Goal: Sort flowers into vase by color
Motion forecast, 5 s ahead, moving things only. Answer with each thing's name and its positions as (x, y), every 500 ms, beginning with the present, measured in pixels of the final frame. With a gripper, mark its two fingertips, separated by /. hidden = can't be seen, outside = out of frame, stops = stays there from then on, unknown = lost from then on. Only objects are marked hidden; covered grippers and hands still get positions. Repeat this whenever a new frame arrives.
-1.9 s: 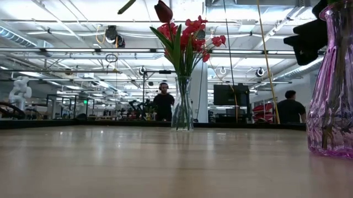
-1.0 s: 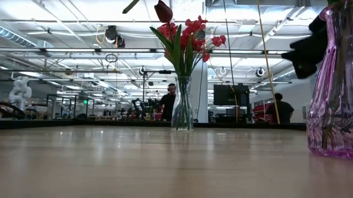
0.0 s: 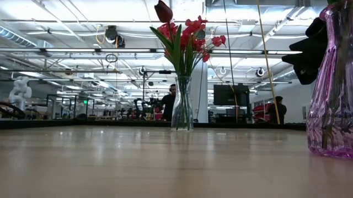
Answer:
white flower with green stem: hidden hidden hidden hidden hidden hidden hidden hidden (338, 19) (338, 25) (338, 33)

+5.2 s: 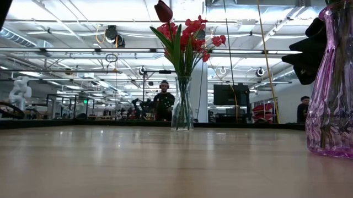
white flower with green stem: (338, 36) (338, 46) (336, 58) (341, 68) (340, 65) (338, 64) (340, 70) (342, 74) stops
robot's left gripper: outside outside outside outside outside outside outside outside outside (170, 69)/(168, 66) (130, 69)/(127, 64)

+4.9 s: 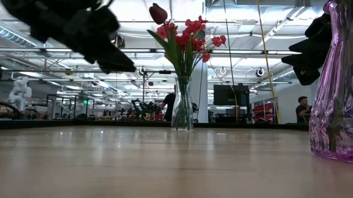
robot's left gripper: (137, 71)/(135, 66) (108, 69)/(104, 63) (106, 48)/(103, 40) (104, 42)/(100, 33) (96, 33)/(90, 23) (92, 57)/(87, 49) (93, 55)/(87, 47) stops

